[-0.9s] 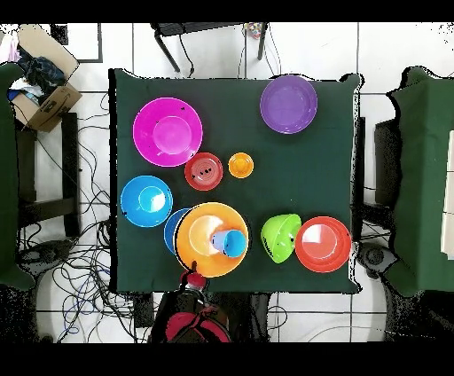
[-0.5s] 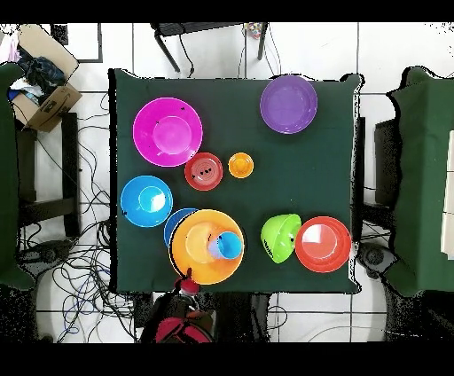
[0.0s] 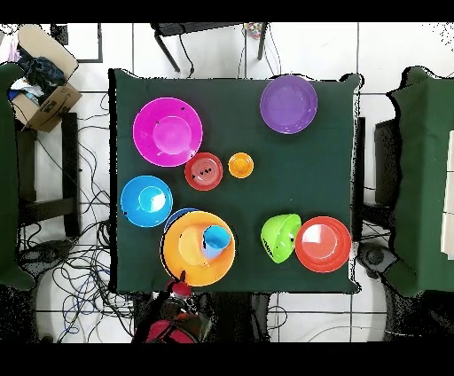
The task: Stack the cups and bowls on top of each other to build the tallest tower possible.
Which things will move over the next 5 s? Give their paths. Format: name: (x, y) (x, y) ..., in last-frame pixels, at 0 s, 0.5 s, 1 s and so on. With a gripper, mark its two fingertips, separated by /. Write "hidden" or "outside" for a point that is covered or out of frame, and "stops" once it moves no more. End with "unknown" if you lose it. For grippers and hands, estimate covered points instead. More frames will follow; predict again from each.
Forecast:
large orange bowl: (198, 248) (197, 244) (196, 240) (192, 238) (192, 237) (190, 234) (184, 226) (184, 224) (190, 225) (197, 231) (196, 231)
light blue cup: (216, 240) (213, 235) (203, 228) (188, 233) (196, 226) (194, 223) (187, 215) (188, 213) (195, 214) (204, 219) (203, 220)
gripper: (182, 275)/(182, 275) (181, 270)/(181, 270) (181, 266)/(181, 266) (177, 264)/(177, 264) (177, 263)/(177, 263) (172, 258)/(172, 258) (164, 249)/(164, 249) (164, 248)/(164, 248) (172, 250)/(172, 250) (183, 257)/(183, 257) (185, 258)/(185, 258)

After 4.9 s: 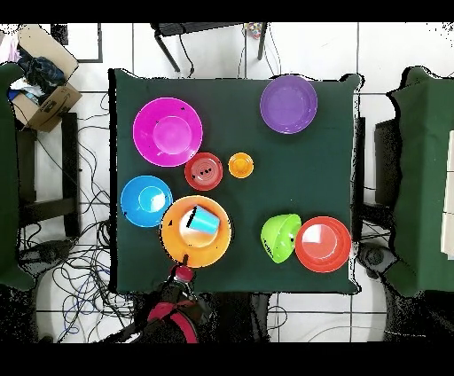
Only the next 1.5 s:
gripper: (185, 258)/(185, 258) (183, 260)/(187, 251) (172, 252)/(178, 243) (163, 245)/(172, 235)

